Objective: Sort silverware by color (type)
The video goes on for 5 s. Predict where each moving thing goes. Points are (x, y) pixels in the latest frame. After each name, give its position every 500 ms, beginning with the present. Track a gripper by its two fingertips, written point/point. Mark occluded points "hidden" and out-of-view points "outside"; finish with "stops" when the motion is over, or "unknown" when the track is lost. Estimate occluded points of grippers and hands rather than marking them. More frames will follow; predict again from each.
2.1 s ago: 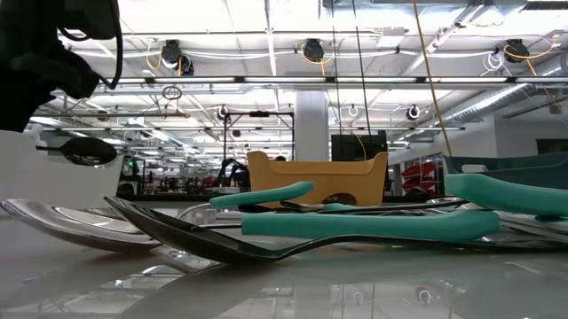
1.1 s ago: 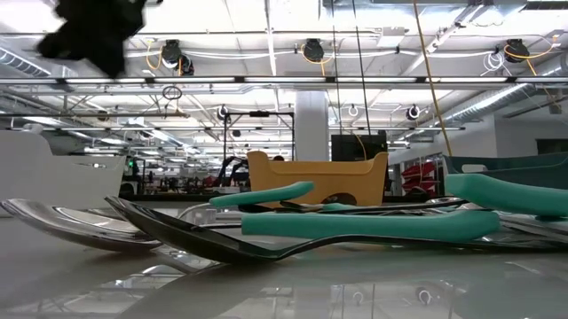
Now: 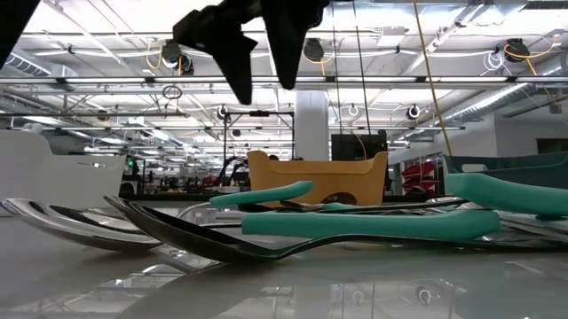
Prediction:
teal-handled spoon: (222, 202) (222, 202) (222, 202) (219, 202) (213, 203) (204, 209) (211, 207) (238, 171) (266, 93) (293, 16) (325, 2)
black fork: (351, 209) (351, 209) (351, 209) (351, 209) (351, 209) (351, 209) (361, 210) (374, 210) (378, 211) stops
robot's left gripper: (246, 104)/(285, 89) (240, 160)/(283, 155) (205, 167)/(229, 170) (204, 196)/(228, 206) (213, 187)/(238, 195) (205, 215)/(224, 227) (222, 222)/(226, 224) (244, 173)/(247, 174) (293, 77)/(296, 75) (322, 22)/(325, 17) outside

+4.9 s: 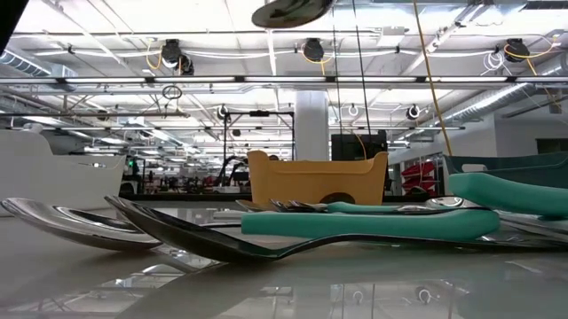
teal-handled spoon: (324, 2) (330, 2) (332, 3) (335, 3) (340, 6) (371, 21) (360, 43) (330, 63) (313, 99) (315, 139) (322, 173)
robot's right gripper: outside outside outside outside outside outside (437, 6)/(434, 14) (375, 31)/(375, 35) (358, 97)/(357, 100) (359, 118)/(355, 120) (344, 129)/(339, 129)

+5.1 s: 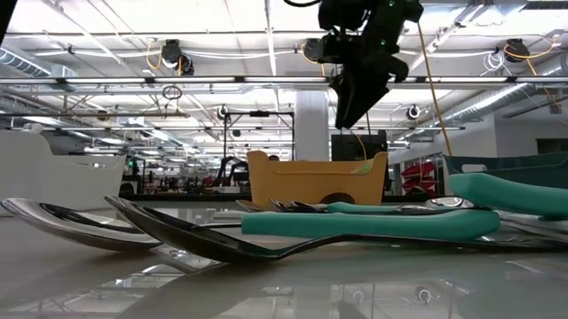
teal-handled fork: (537, 200) (537, 200) (537, 200) (537, 200) (537, 200) (537, 200) (537, 200) (537, 200) (537, 200) (541, 199) (550, 191)
black fork: (382, 211) (382, 211) (382, 211) (382, 211) (382, 211) (382, 211) (382, 211) (382, 211) (384, 211) (391, 211) (404, 211)
teal-handled spoon: (252, 225) (252, 225) (252, 225) (252, 225) (252, 225) (252, 225) (252, 225) (252, 225) (251, 225) (244, 225) (224, 225)
robot's left gripper: outside outside outside outside outside (487, 52)/outside (488, 151)/outside (491, 194)/outside (502, 203)/(564, 206) (523, 221)/(562, 223) (540, 195)/outside
robot's right gripper: (347, 131)/(340, 131) (358, 89)/(357, 98) outside/(421, 10) outside outside outside outside outside outside outside outside

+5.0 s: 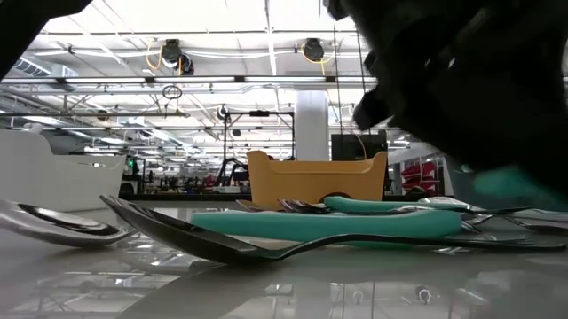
teal-handled fork: (550, 191) (532, 123) (484, 48) (380, 69) (323, 112) (313, 145) hidden hidden hidden hidden hidden
robot's left gripper: (540, 195)/outside (493, 141)/(520, 132) (427, 67)/(445, 56) (336, 84)/(345, 81) (279, 107)/(284, 107) (265, 135)/(269, 134) (270, 144)/(278, 143) (274, 142)/(282, 140) (308, 110)/(325, 101) (336, 13)/outside outside

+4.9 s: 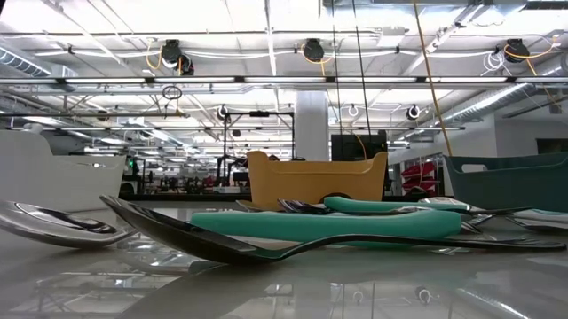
teal-handled spoon: (448, 213) (448, 213) (448, 213) (448, 214) (452, 204) (462, 177) (469, 144) (462, 106) (444, 74) (423, 46) (396, 33)
silver spoon: (501, 214) (501, 214) (502, 214) (503, 215) (507, 205) (513, 175) (514, 138) (497, 88) (462, 47) (423, 19) (385, 3)
black fork: (404, 211) (404, 211) (403, 211) (403, 213) (401, 209) (400, 196) (395, 183) (400, 192) (417, 219) stops
robot's right gripper: outside outside (554, 82)/outside (549, 202)/outside outside outside outside outside (522, 21)/(528, 26) outside outside

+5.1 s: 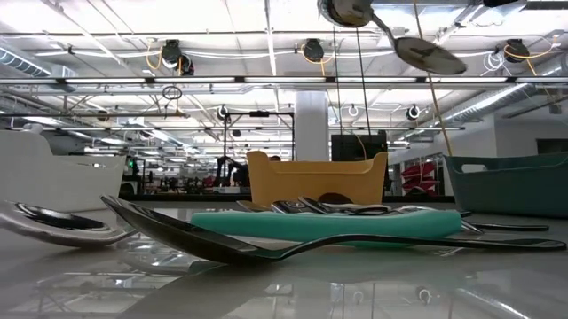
teal-handled spoon: (390, 31) (390, 49) (467, 140) (528, 214) stops
silver spoon: (377, 0) (380, 1) (382, 4) (399, 10) (495, 48) hidden (531, 149) hidden hidden hidden hidden
robot's left gripper: outside outside outside outside outside outside outside outside outside (265, 5)/outside (235, 7)/outside
robot's right gripper: outside outside outside/(434, 6) (434, 4)/(438, 10) (526, 53)/(530, 54) outside outside outside outside (467, 106)/(490, 112) (477, 134)/(511, 141)

